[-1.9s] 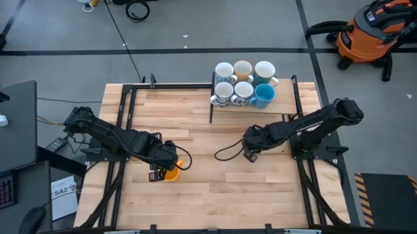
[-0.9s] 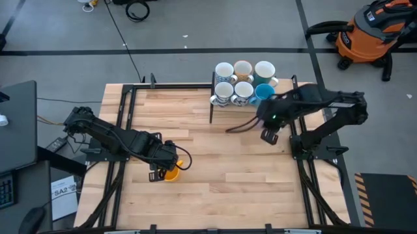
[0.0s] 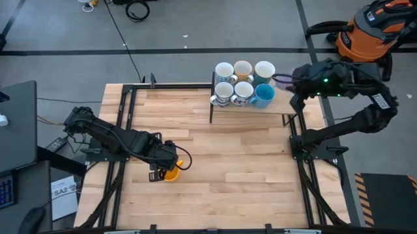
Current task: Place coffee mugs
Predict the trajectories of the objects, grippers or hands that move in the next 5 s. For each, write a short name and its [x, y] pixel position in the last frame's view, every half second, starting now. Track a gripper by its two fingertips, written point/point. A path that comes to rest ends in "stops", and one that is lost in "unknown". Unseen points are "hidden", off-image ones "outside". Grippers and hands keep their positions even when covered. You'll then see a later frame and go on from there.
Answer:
purple mug with white handle: [287, 80] [302, 68] [301, 68] [295, 70] [288, 72] [286, 74] [286, 74] [286, 76] stops
robot's right gripper: [286, 88]/[286, 87] [292, 76]/[293, 75] [290, 76]/[291, 75] [286, 77]/[287, 75] [280, 79]/[281, 78] [279, 82]/[280, 81] [280, 81]/[281, 80] [280, 81]/[281, 80] [280, 87]/[281, 85] stops

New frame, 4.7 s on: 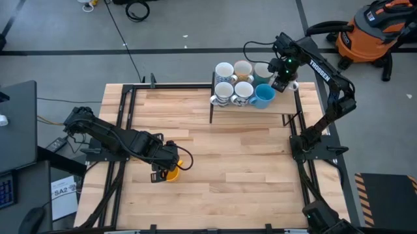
yellow mug: [171, 171] [171, 171] [171, 171] [171, 171] [171, 171] [171, 171] [171, 171] [171, 171] [175, 170] [179, 169] [178, 165]
robot's left gripper: [164, 159]/[165, 164] [164, 159]/[165, 164] [164, 159]/[165, 164] [165, 159]/[165, 164] [171, 162]/[172, 166] [159, 165]/[161, 168] [154, 171]/[158, 173] [156, 171]/[160, 173] [161, 171]/[163, 172] [178, 160]/[178, 160] [185, 155]/[185, 155]
robot's right gripper: [278, 87]/[281, 83] [278, 87]/[281, 83] [282, 85]/[284, 81] [281, 76]/[284, 72] [273, 92]/[275, 88] [255, 114]/[256, 109] [241, 129]/[240, 123] [234, 141]/[233, 135] [232, 143]/[231, 137] stops

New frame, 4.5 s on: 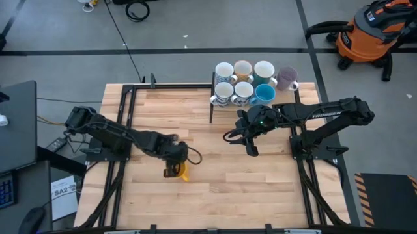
yellow mug: [179, 169] [178, 165] [178, 162] [181, 162] [187, 159] [192, 157] stops
robot's left gripper: [178, 160]/[178, 160] [185, 155]/[185, 155] [187, 155]/[187, 155] [189, 155]/[188, 156] [196, 155]/[192, 158] [201, 151]/[198, 155] [189, 151]/[187, 156] [167, 147]/[167, 152] stops
robot's right gripper: [230, 144]/[229, 138] [229, 143]/[228, 137] [228, 143]/[227, 137] [228, 143]/[227, 137] [228, 143]/[227, 137] [223, 143]/[222, 137] [213, 147]/[211, 140] [194, 158]/[192, 152] [195, 166]/[193, 160] [197, 166]/[195, 161] [198, 164]/[196, 159]

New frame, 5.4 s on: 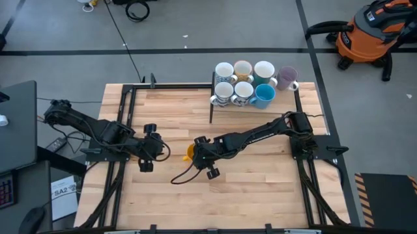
yellow mug: [195, 153] [206, 152] [235, 142] [260, 131] [279, 119] [286, 109] [286, 106] [286, 104] stops
robot's right gripper: [198, 163]/[197, 161] [208, 161]/[208, 160] [239, 154]/[238, 153] [266, 142]/[265, 140] [285, 130]/[284, 129] [288, 118]/[288, 116] [290, 114]/[290, 112] [288, 115]/[288, 113] [289, 112]/[288, 110] stops

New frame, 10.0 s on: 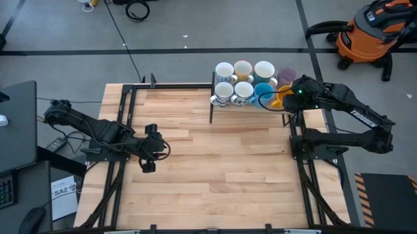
robot's left gripper: [167, 148]/[167, 154] [167, 148]/[167, 154] [167, 148]/[167, 154] [167, 148]/[167, 154] [167, 149]/[167, 154] [168, 149]/[168, 154] [183, 133]/[182, 139] [158, 119]/[158, 124] [144, 119]/[144, 125] [143, 123]/[143, 129] [151, 132]/[150, 137]
robot's right gripper: [284, 107]/[285, 104] [286, 106]/[286, 101] [287, 104]/[288, 98] [285, 103]/[286, 97] [280, 95]/[282, 89] [274, 92]/[276, 87] [271, 100]/[271, 95] [263, 109]/[263, 104] [257, 117]/[256, 112] [253, 121]/[252, 116] [252, 121]/[251, 116]

